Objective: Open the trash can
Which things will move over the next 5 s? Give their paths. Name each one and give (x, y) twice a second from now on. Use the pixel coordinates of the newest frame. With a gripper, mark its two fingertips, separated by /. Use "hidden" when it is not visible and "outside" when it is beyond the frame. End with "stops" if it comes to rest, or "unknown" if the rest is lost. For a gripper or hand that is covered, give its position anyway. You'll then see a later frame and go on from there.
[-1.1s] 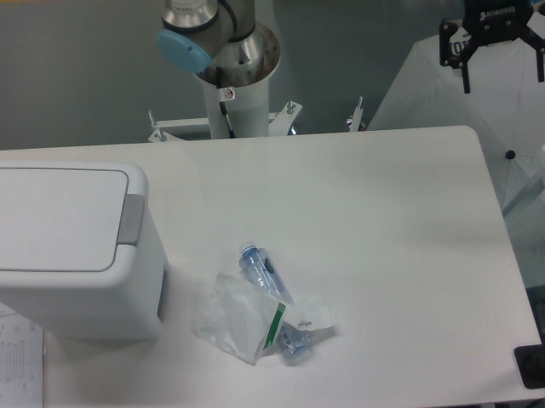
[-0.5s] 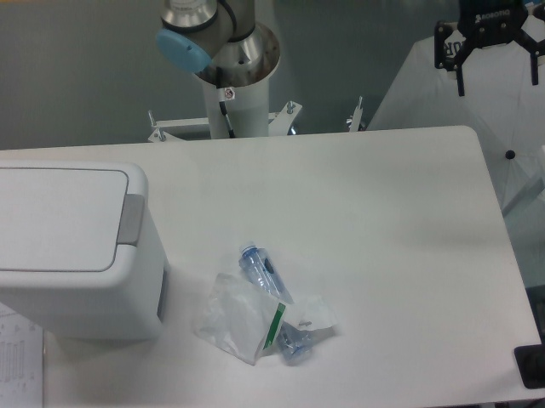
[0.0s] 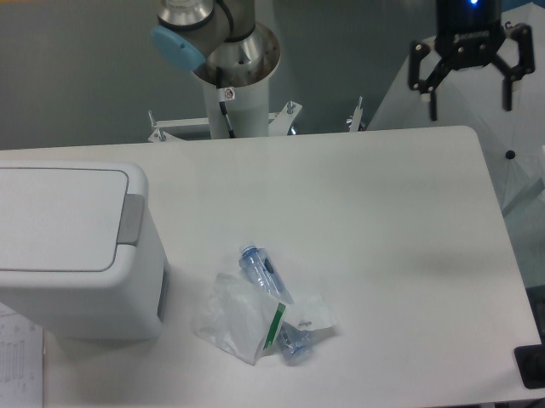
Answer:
gripper: (509, 107)/(439, 117) (418, 158)/(353, 163) (341, 180)/(277, 178) (281, 211)/(217, 206) (235, 220)/(171, 212) (206, 231)/(141, 219) (199, 239)/(135, 227) stops

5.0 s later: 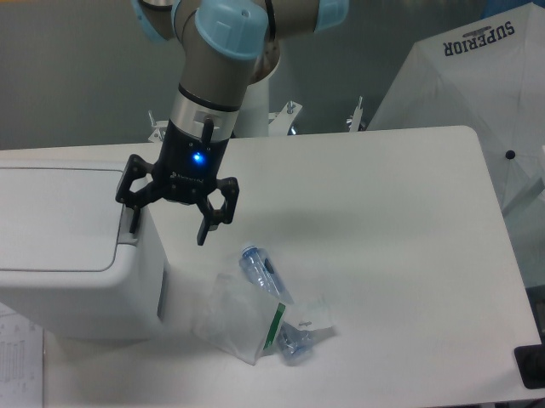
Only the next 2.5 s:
gripper: (198, 241)/(135, 230) (198, 242)/(136, 230) (199, 242)/(136, 230) (199, 243)/(137, 232) (198, 239)/(134, 227) (234, 221)/(164, 210)

